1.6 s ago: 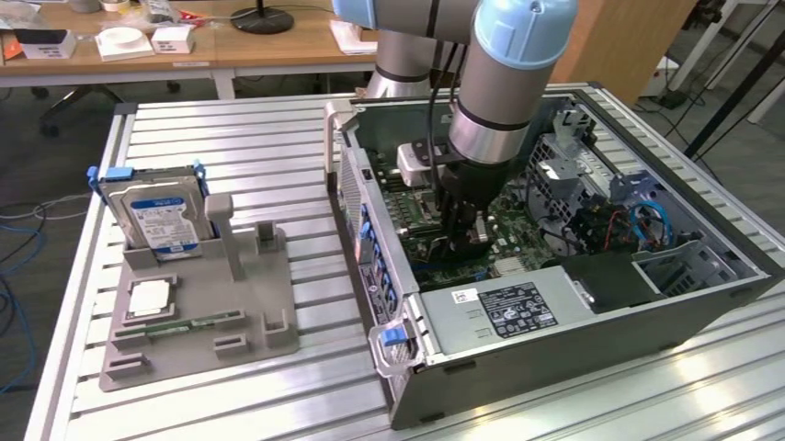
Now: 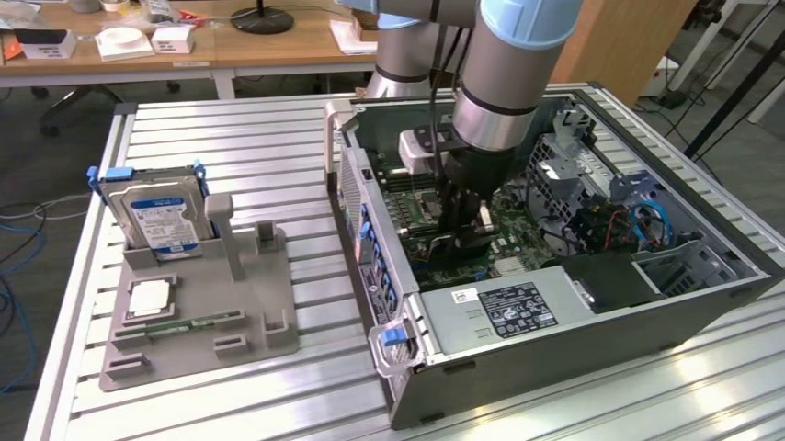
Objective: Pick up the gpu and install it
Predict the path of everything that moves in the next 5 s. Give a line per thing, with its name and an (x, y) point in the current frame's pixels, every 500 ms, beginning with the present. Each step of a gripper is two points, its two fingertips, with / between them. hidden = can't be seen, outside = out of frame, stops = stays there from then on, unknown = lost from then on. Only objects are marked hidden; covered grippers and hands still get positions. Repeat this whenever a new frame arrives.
gripper: (445, 232)/(454, 253) (447, 226)/(456, 247) (447, 226)/(456, 246) (450, 233)/(453, 241) (451, 236)/(451, 237) (451, 236)/(452, 236) (453, 231)/(453, 232) stops

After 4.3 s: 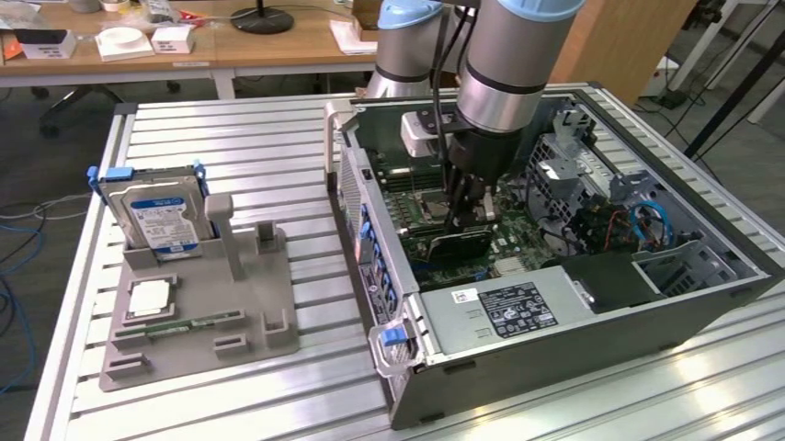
gripper: (452, 231)/(453, 232) (453, 228)/(453, 229) (454, 223)/(454, 223) (455, 217)/(456, 218) (456, 215)/(456, 215) (454, 215)/(454, 216) (447, 216)/(447, 217) (440, 218)/(440, 218) (431, 219)/(431, 219) (422, 220)/(422, 221) (412, 222)/(412, 222)

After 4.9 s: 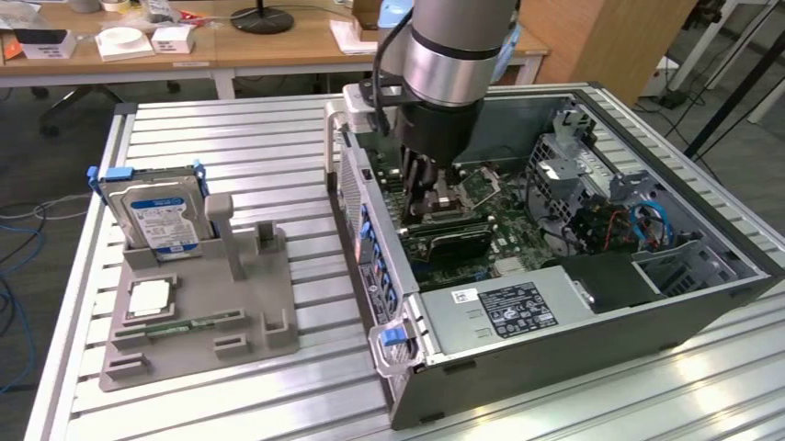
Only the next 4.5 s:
gripper: (414, 222)/(414, 222) (403, 223)/(403, 224) (400, 224)/(400, 225) (397, 225)/(397, 226) (394, 227)/(394, 228) (393, 229)/(393, 230) (393, 230)/(393, 231) (393, 228)/(394, 229) (397, 228)/(397, 228) (400, 227)/(401, 227)

